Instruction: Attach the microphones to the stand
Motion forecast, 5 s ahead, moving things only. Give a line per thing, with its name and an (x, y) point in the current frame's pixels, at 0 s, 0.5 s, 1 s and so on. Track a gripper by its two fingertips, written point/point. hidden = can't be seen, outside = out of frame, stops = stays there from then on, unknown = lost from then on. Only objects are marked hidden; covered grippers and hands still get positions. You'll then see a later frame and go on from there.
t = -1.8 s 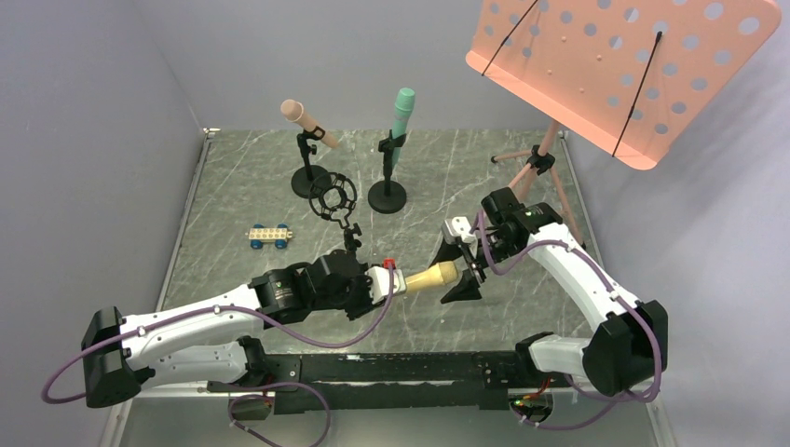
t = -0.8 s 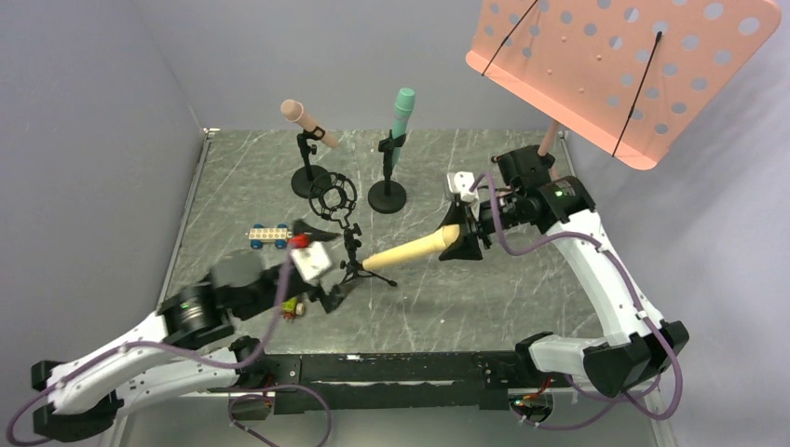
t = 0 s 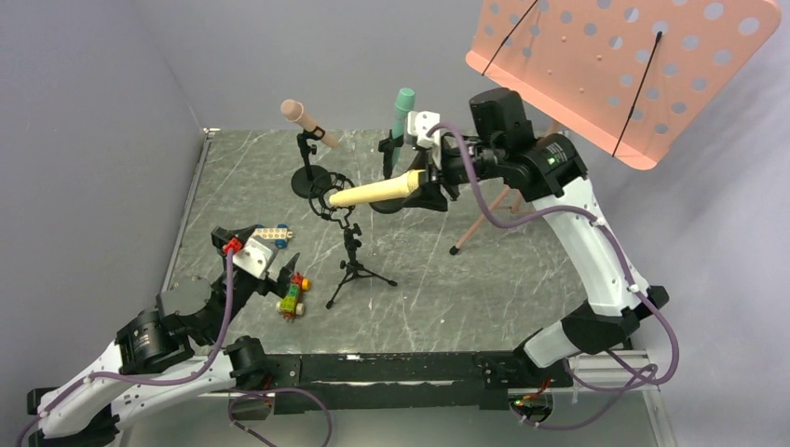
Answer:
yellow microphone: (378, 190) (368, 193) (362, 193) (357, 193) (352, 194) hidden hidden hidden hidden (333, 191) (314, 189)
black tripod stand with ring mount: (349, 241) (349, 241) (341, 239) (334, 238) stops
robot's left gripper: (258, 226)/(298, 251) (254, 229)/(294, 253) (259, 232)/(299, 256) (262, 233)/(301, 257) (279, 209)/(318, 239) (338, 185)/(360, 226) (360, 187)/(368, 211) (361, 187)/(367, 203) (353, 182)/(361, 197) (334, 182)/(346, 195) (317, 179)/(330, 190)
robot's right gripper: (402, 202)/(404, 178) (387, 207)/(388, 181) (372, 211)/(371, 184) (373, 208)/(372, 181) (369, 213)/(367, 186) (369, 213)/(367, 186) (371, 215)/(368, 188) (371, 215)/(368, 188) (369, 227)/(365, 176) (390, 206)/(393, 153) (407, 222)/(410, 175)

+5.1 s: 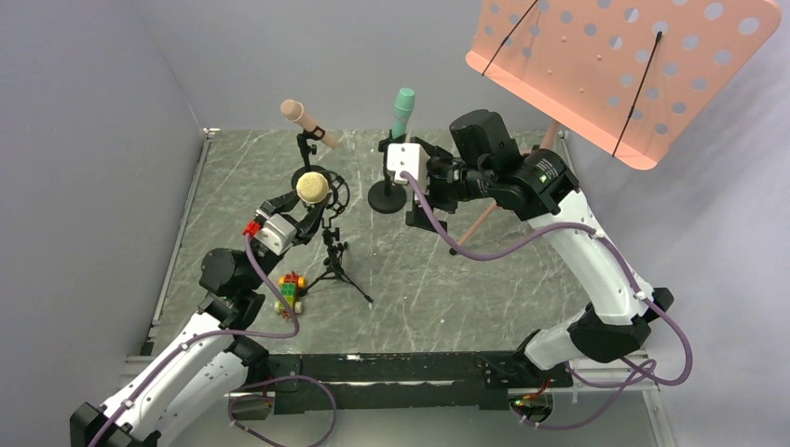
robot's left gripper: (316, 179)/(330, 190) (316, 183)/(329, 192) (306, 179)/(338, 202) (294, 171)/(332, 198) (274, 156)/(314, 177) (277, 234)/(310, 251) (312, 273)/(341, 285) (316, 251)/(349, 260) (322, 243)/(341, 247) (322, 234)/(337, 237) (323, 233)/(330, 235)
robot's right gripper: (408, 222)/(411, 175) (412, 223)/(416, 177) (413, 222)/(417, 178) (416, 223)/(419, 179) (419, 235)/(423, 197) (423, 260)/(423, 227) stops

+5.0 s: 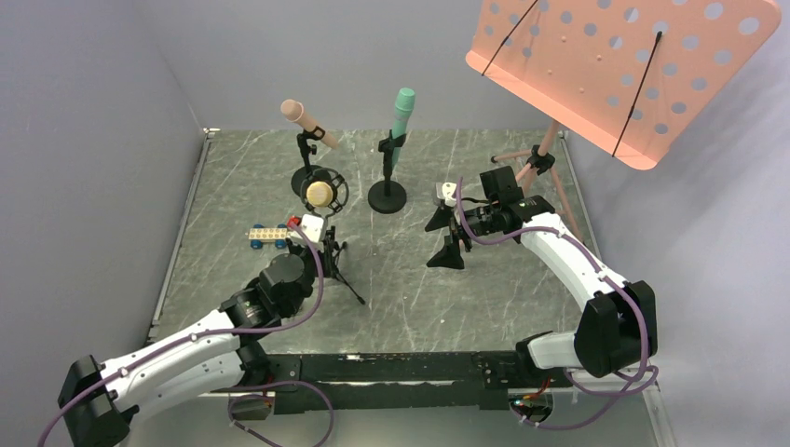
yellow microphone: (320, 195) (296, 168) (261, 129) (233, 99) (221, 90) (217, 92) (215, 98) stops
black tripod stand with ring mount: (330, 237) (305, 216) (275, 182) (250, 153) (238, 141) stops
robot's left gripper: (324, 233)/(332, 235) (299, 214)/(307, 216) (269, 179)/(278, 180) (239, 139)/(247, 139) (229, 128)/(237, 129) (235, 133)/(242, 134) (220, 139)/(251, 141) (206, 165)/(242, 159) (242, 176)/(272, 174) (270, 197)/(308, 210) (264, 206)/(303, 219)
robot's right gripper: (427, 263)/(425, 230) (427, 264)/(425, 231) (428, 265)/(426, 232) (429, 266)/(426, 233) (429, 264)/(428, 233) (430, 264)/(428, 232) (430, 265)/(429, 234) (431, 264)/(429, 233) (444, 241)/(451, 211) (455, 212)/(475, 183) (466, 208)/(486, 185)

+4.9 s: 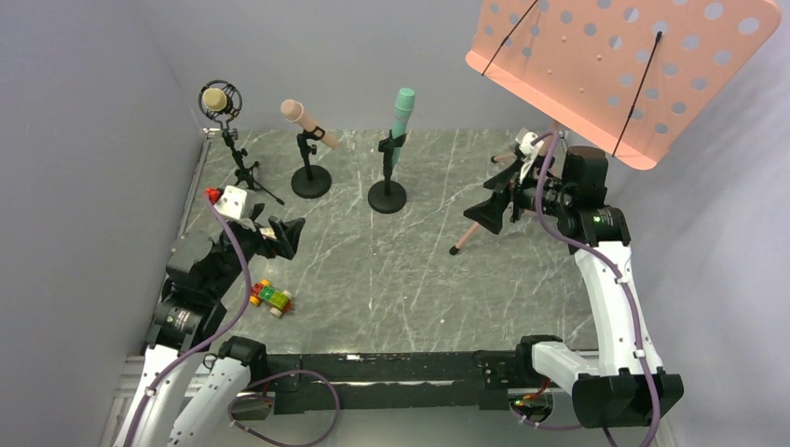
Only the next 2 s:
robot's right gripper: (465, 210)/(484, 184) (473, 196)/(496, 183) stops

